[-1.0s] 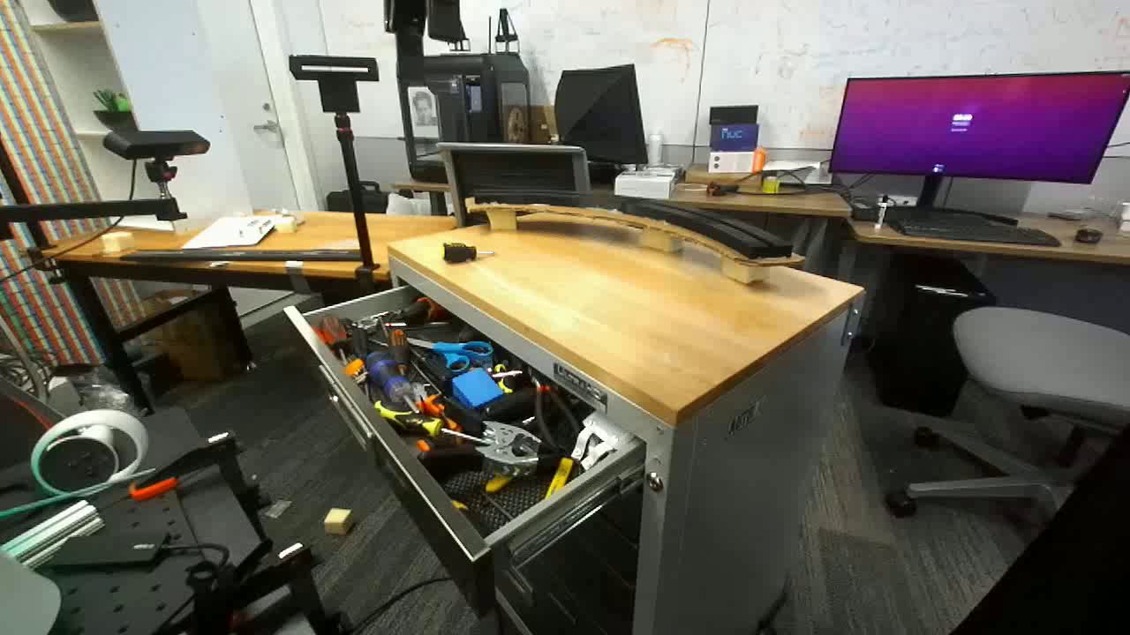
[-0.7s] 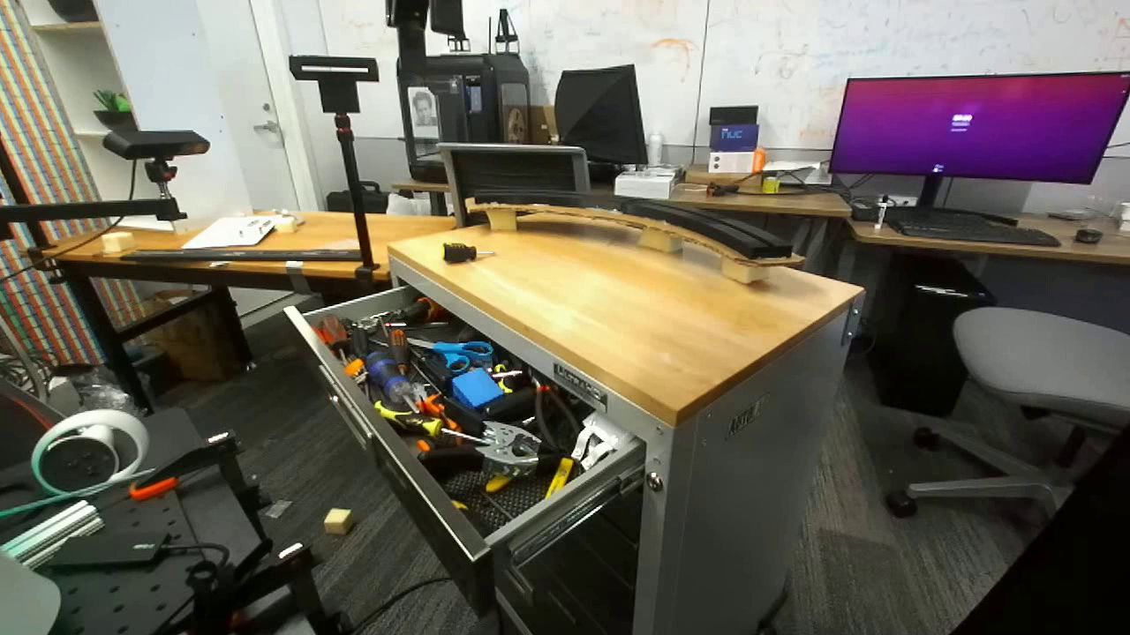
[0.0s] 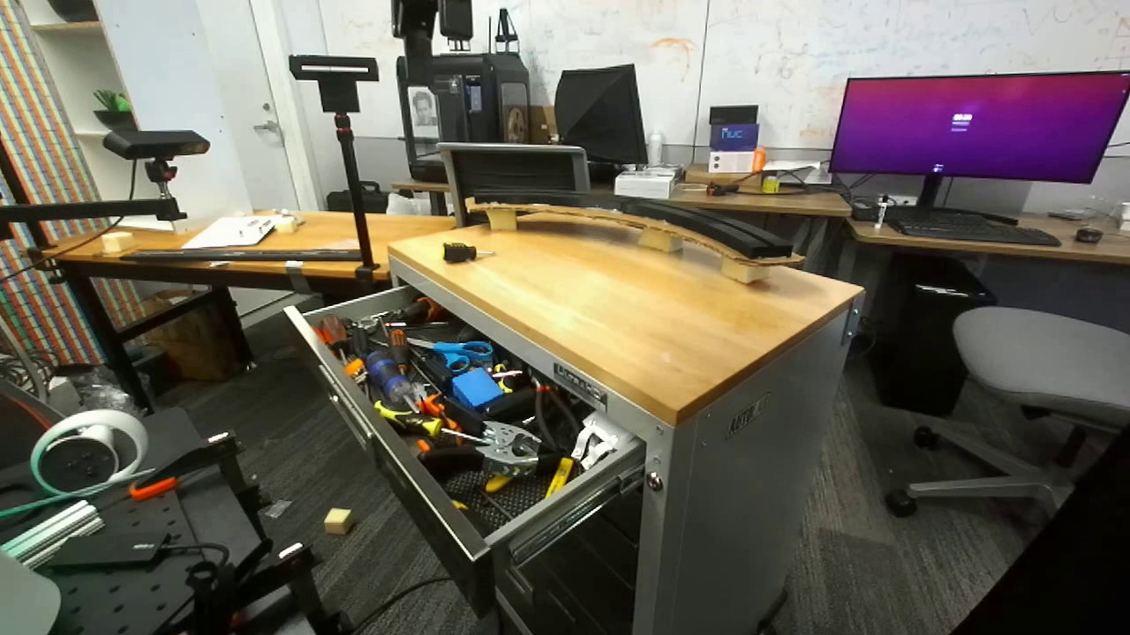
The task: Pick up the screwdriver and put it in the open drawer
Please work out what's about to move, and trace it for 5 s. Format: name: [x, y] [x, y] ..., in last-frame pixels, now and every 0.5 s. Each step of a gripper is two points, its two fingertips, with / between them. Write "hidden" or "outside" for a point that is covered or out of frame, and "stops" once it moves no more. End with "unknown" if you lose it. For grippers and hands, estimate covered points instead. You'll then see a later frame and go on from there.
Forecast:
stubby black screwdriver: [463, 252] [463, 252] [463, 252] [463, 252] [463, 252] [463, 252] [461, 252] [452, 250] [429, 256] [397, 277] hidden
gripper: [459, 36]/[424, 82] [456, 72]/[420, 101] [491, 85]/[450, 109] [498, 90]/[457, 115] [508, 177]/[467, 172] [484, 265]/[449, 243] [472, 263]/[437, 244] [470, 270]/[443, 265] [437, 279]/[433, 278] [398, 269]/[394, 269] [402, 277]/[376, 275]

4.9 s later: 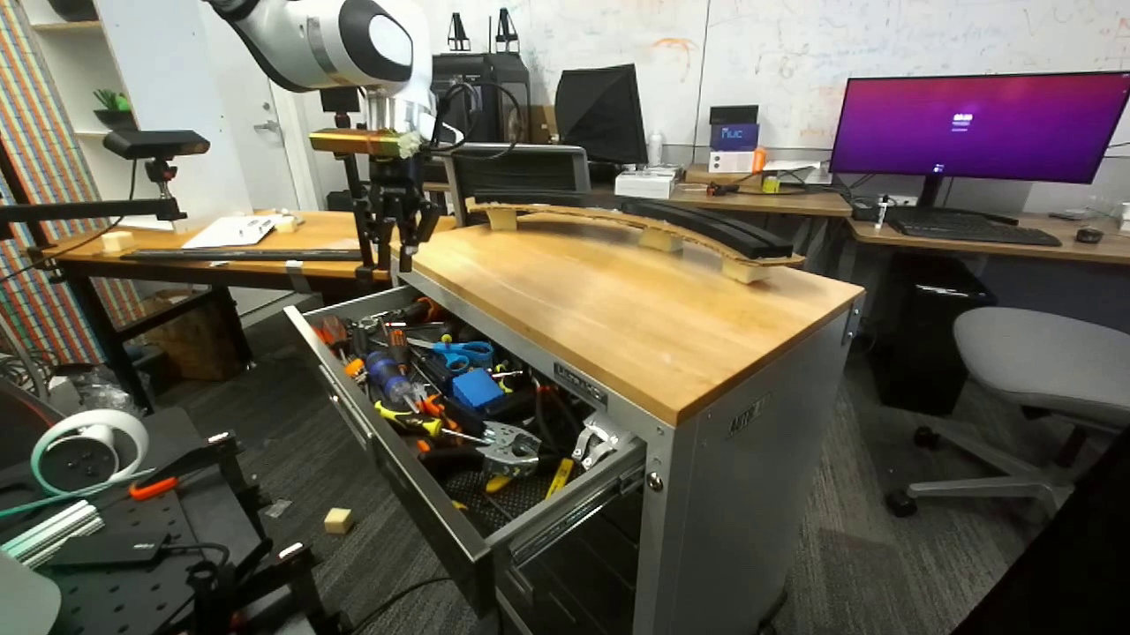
metal tool drawer with black front: [457, 416] [457, 416] [457, 416] [461, 415] [470, 412] [490, 405] [527, 394] [546, 386] stops
gripper: [407, 272]/[389, 271] [389, 291]/[351, 287] [380, 408]/[363, 382] [341, 472]/[343, 434] [359, 485]/[355, 474] [414, 460]/[414, 460] [487, 429]/[486, 429] [503, 403]/[503, 403] [501, 379]/[500, 379] [497, 352]/[496, 353] [486, 329]/[460, 339]

